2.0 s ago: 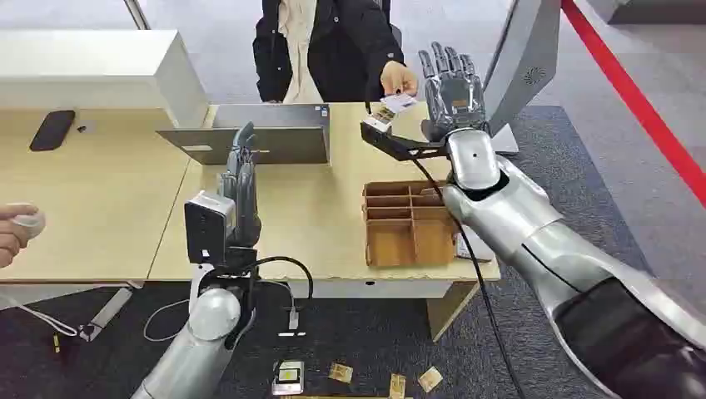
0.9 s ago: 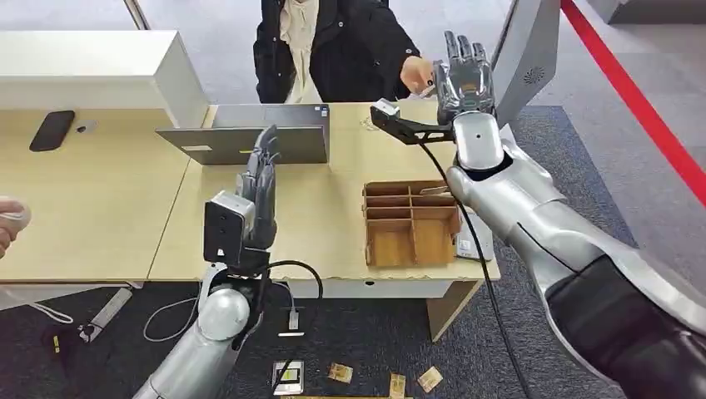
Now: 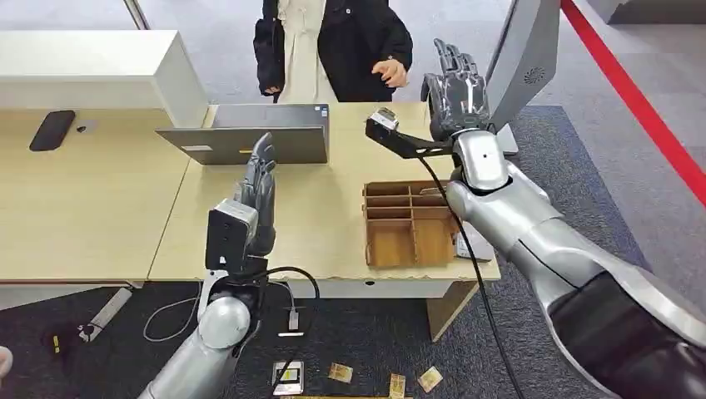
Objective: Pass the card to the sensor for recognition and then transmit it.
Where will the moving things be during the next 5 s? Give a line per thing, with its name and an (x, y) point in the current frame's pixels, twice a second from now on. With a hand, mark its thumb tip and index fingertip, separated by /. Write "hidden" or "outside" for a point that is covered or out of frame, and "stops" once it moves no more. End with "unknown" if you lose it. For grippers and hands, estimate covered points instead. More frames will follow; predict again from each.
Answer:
left robot hand: (239, 183)/(269, 134) (221, 199)/(246, 147) (214, 201)/(239, 148) (219, 200)/(246, 145) (221, 199)/(250, 144) (224, 196)/(253, 142) (227, 191)/(257, 138) stops
right robot hand: (428, 79)/(437, 41) (447, 145)/(456, 105) (463, 152)/(475, 117) (490, 179)/(509, 149) (493, 205)/(510, 175) (481, 217)/(495, 188) (469, 219)/(484, 194) (473, 222)/(488, 199) (480, 224)/(495, 202) (485, 232)/(500, 211) (496, 219)/(516, 193)
human hand on the right: (373, 72)/(383, 77) (362, 110)/(370, 117) (361, 116)/(371, 121) stops

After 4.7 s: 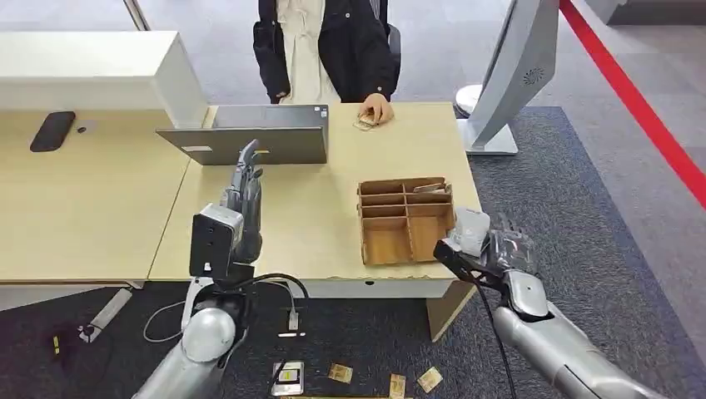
white card: hidden hidden hidden hidden hidden hidden (386, 108) (382, 110) (378, 112) (374, 115) (373, 119)
left robot hand: (227, 191)/(257, 140) (226, 191)/(256, 139) (228, 189)/(259, 136) (242, 182)/(276, 130) (250, 175)/(286, 122) (251, 171)/(287, 118) (254, 171)/(291, 118) (254, 175)/(291, 123) (254, 180)/(291, 128) (253, 185)/(291, 133) (252, 187)/(290, 134)
right robot hand: (488, 237)/(502, 216) (502, 207)/(525, 177) (493, 167)/(520, 126) (418, 97)/(436, 42) (381, 86)/(391, 37) (389, 88)/(398, 44) (395, 101)/(410, 56) (382, 132)/(400, 78) (368, 163)/(391, 100) (362, 188)/(381, 123) (366, 202)/(371, 142)
human hand on the right: (360, 115)/(374, 121) (360, 114)/(373, 121) (360, 114)/(372, 120) (360, 115)/(371, 118) (366, 59)/(384, 63) (361, 88)/(378, 95) (373, 98)/(389, 106) (376, 99)/(388, 106) (379, 100)/(388, 106) (378, 103)/(386, 109) (373, 108)/(384, 115)

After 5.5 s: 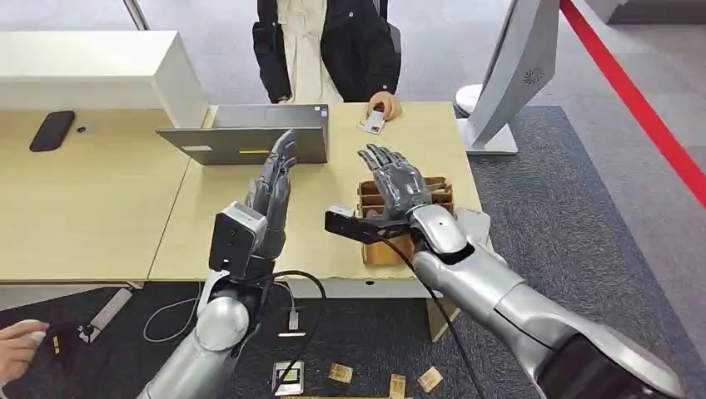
white handheld controller: (30, 338) (53, 360) (51, 356) (49, 351) (46, 346) (49, 348) (50, 349) (50, 353) hidden hidden hidden
right robot hand: (367, 209)/(360, 152) (388, 199)/(382, 153) (400, 196)/(395, 153) (413, 193)/(408, 153) (425, 190)/(421, 153) (424, 187)/(419, 148) (420, 186)/(418, 148) (417, 176)/(424, 145) (418, 147)/(427, 111) (419, 125)/(429, 85) (422, 135)/(420, 90)
operator's hand: (47, 325)/(36, 345) (73, 352)/(58, 371) (71, 347)/(57, 367) (69, 342)/(55, 363) (67, 337)/(53, 359) (68, 341)/(54, 360) (68, 342)/(56, 362) (67, 346)/(57, 366) outside outside outside

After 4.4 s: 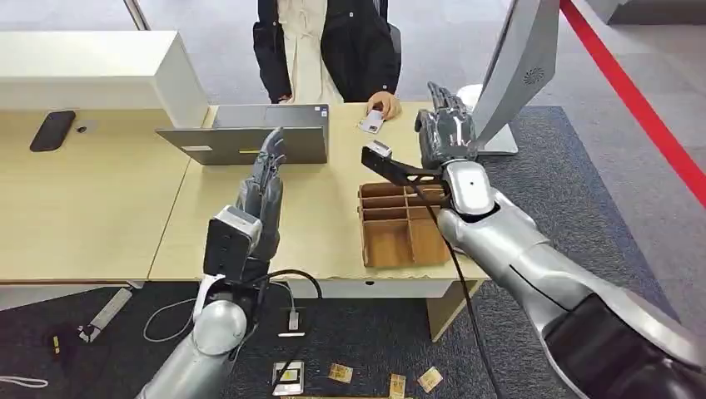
white handheld controller: hidden hidden (13, 337) (27, 349) (41, 360) (43, 364) (41, 362) (42, 362) (43, 358) (40, 354) (35, 352)
right robot hand: (418, 123)/(430, 84) (421, 133)/(422, 89) (425, 143)/(414, 95) (423, 167)/(413, 123) (422, 191)/(412, 151) (431, 192)/(423, 155) (435, 188)/(430, 152) (434, 182)/(434, 149) (432, 175)/(440, 144) stops
operator's hand: outside outside (35, 330)/(22, 351) (49, 342)/(35, 362) (63, 355)/(47, 374) (66, 359)/(48, 378) (60, 357)/(45, 377) (61, 356)/(49, 375) (61, 354)/(47, 373) (60, 349)/(44, 368) (56, 347)/(40, 366)

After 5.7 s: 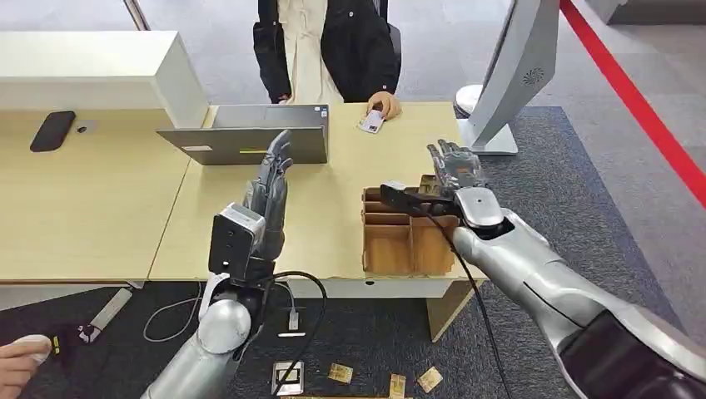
wooden organizer: (409, 231) (409, 231) (409, 231) (409, 233) (409, 239) (409, 239) (409, 236) (408, 234) (402, 220) stops
white handheld controller: (31, 351) (31, 349) (30, 349) (24, 352) (15, 345) (11, 334) hidden hidden hidden hidden hidden
left robot hand: (249, 183)/(287, 130) (249, 183)/(287, 130) (250, 183)/(288, 130) (253, 183)/(292, 130) (255, 183)/(294, 131) (255, 183)/(293, 131) (253, 184)/(292, 132) (252, 185)/(291, 132) (253, 190)/(292, 137) (253, 194)/(291, 142) (258, 193)/(299, 142)
right robot hand: (435, 179)/(430, 145) (435, 177)/(436, 143) (435, 174)/(441, 141) (436, 174)/(439, 142) (439, 185)/(428, 148) (432, 179)/(421, 139) (412, 192)/(404, 142) (392, 204)/(387, 146) (377, 219)/(381, 152) (379, 222)/(385, 153) (376, 218)/(381, 147)
human hand on the right: (367, 110)/(384, 117) (367, 110)/(384, 117) (367, 110)/(384, 117) (367, 110)/(384, 117) (367, 110)/(384, 117) (367, 116)/(383, 123) (365, 146)/(378, 153) (364, 176)/(374, 183) (353, 174)/(368, 181) (358, 122)/(381, 132) (365, 116)/(378, 124)
operator's hand: (47, 345)/(35, 365) (47, 344)/(36, 364) (47, 344)/(36, 363) (46, 347)/(30, 366) (37, 338)/(20, 358) (31, 327)/(17, 349) outside outside outside outside outside

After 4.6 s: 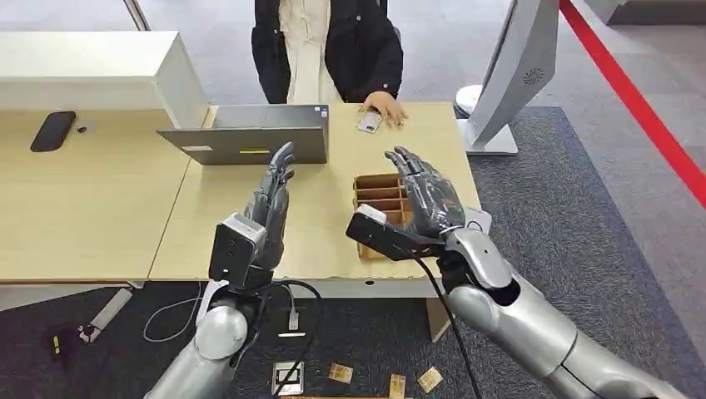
white handheld controller: hidden hidden hidden (11, 328) (43, 345) (53, 355) (56, 359) (50, 353) (44, 347) (40, 343) (27, 335)
left robot hand: (253, 195)/(291, 143) (259, 193)/(301, 142) (260, 190)/(300, 139) (264, 186)/(306, 136) stops
right robot hand: (381, 223)/(386, 153) (375, 217)/(379, 145) (372, 215)/(375, 147) (381, 215)/(382, 153) (399, 204)/(392, 150) (419, 197)/(414, 153) (430, 190)/(427, 155) (425, 184)/(426, 152) (421, 177)/(426, 150) stops
operator's hand: outside outside outside (30, 321)/(19, 338) (64, 337)/(51, 355) (74, 349)/(58, 367) (77, 353)/(61, 372) (70, 347)/(57, 365) (63, 340)/(52, 358) (58, 337)/(49, 355) (43, 329)/(35, 348)

